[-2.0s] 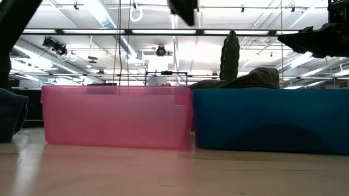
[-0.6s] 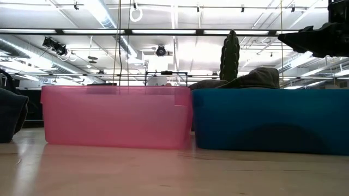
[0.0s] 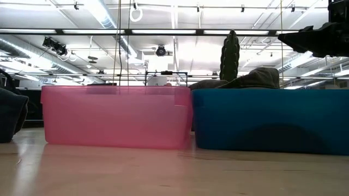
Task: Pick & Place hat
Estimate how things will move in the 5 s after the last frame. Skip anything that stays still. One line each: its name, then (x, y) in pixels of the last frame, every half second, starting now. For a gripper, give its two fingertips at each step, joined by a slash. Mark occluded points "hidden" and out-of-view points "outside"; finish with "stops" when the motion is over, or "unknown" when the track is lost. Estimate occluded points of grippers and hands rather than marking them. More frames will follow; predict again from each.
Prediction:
dark blue baseball cap: (9, 114) (9, 114) (9, 114) (9, 114) (9, 114) (6, 111) (3, 95) (22, 46) (63, 27) (130, 57) (130, 96)
robot's left gripper: outside outside outside outside outside outside outside outside outside (125, 40)/(125, 40) (125, 80)/(125, 79)

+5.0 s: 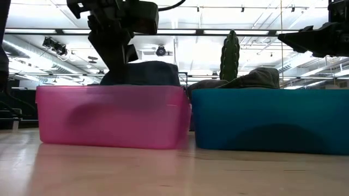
dark blue baseball cap: (130, 96) (121, 118) stops
dark blue baseball cap: hidden hidden hidden hidden hidden hidden hidden hidden (167, 50) (159, 37) (143, 57)
robot's left gripper: (125, 80)/(125, 79) (128, 85)/(123, 77) (146, 89)/(142, 91) (163, 76)/(160, 76) (168, 89)/(165, 90) (167, 112)/(164, 113) (166, 117)/(165, 117) (166, 101)/(166, 101) (175, 61)/(175, 61) (169, 16)/(169, 16) (145, 43)/(145, 43)

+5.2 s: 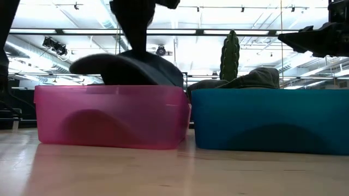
dark blue baseball cap: (135, 76) (129, 101) (125, 110) stops
robot's left gripper: (144, 59)/(144, 59) (150, 83)/(150, 83) (140, 102)/(141, 102) (160, 77)/(161, 76) (156, 65)/(156, 60) (176, 40)/(177, 30) (177, 30)/(176, 21) outside (122, 1)/outside (102, 8)/outside (90, 17)/(79, 3)

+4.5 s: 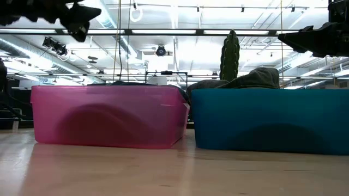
robot's left gripper: (102, 8)/outside (90, 17)/(79, 3) outside (75, 11)/outside (48, 15)/(21, 0) (59, 27)/(36, 16) (60, 22)/(37, 10) stops

